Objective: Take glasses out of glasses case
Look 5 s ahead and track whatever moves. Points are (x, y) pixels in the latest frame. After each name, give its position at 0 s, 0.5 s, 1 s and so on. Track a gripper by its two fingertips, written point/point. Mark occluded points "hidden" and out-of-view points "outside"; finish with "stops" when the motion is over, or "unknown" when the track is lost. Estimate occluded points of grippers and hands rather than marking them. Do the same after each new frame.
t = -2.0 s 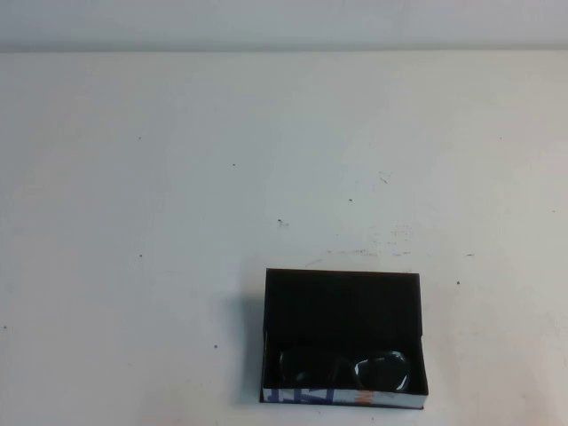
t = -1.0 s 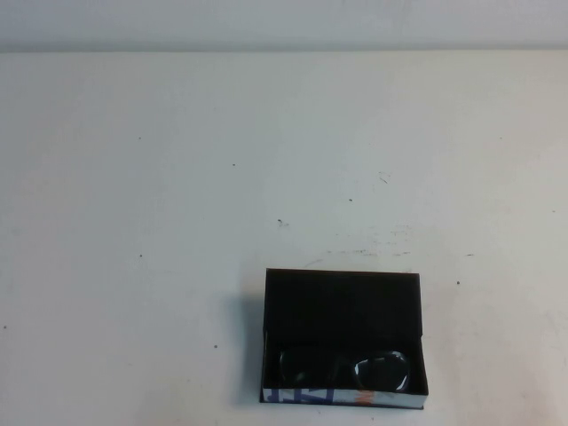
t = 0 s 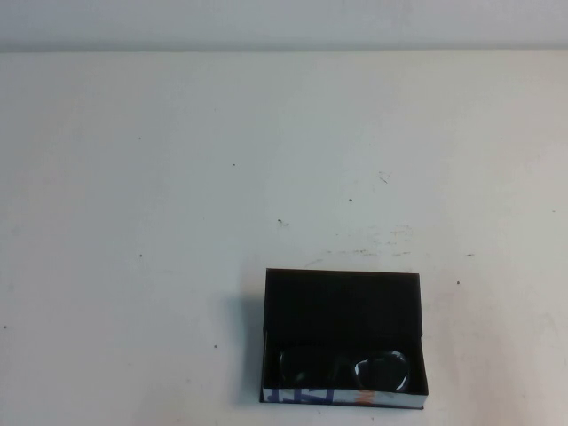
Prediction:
black glasses case with printed side: (343, 339) (343, 339) (343, 339) (343, 339) (343, 339) (343, 339) (343, 339) (343, 339) (346, 351) stops
robot's right gripper: outside outside outside outside outside outside (483, 233)/(483, 233) (438, 352)/(438, 352) (361, 342)/(362, 339) (350, 384)/(357, 351) (338, 376)/(345, 343)

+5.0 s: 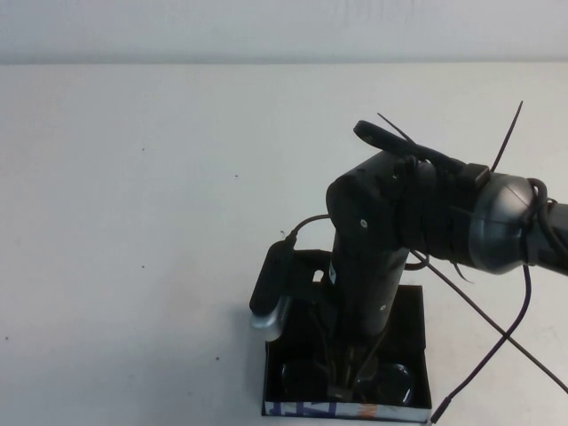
black-framed glasses: (347, 382) (347, 382) (352, 373) (339, 344) (365, 270) (447, 277) (490, 335) (482, 371) (472, 384) stops
black glasses case with printed side: (346, 351) (346, 351) (354, 350) (341, 343) (329, 335) (328, 330) stops
robot's right gripper: (338, 376)/(345, 343) (340, 387)/(348, 356) (358, 378)/(359, 375) (329, 339)/(329, 337) (354, 273)/(355, 271) (471, 291)/(473, 290) (499, 367)/(501, 367) (497, 384)/(499, 384) (489, 373)/(506, 374) outside outside

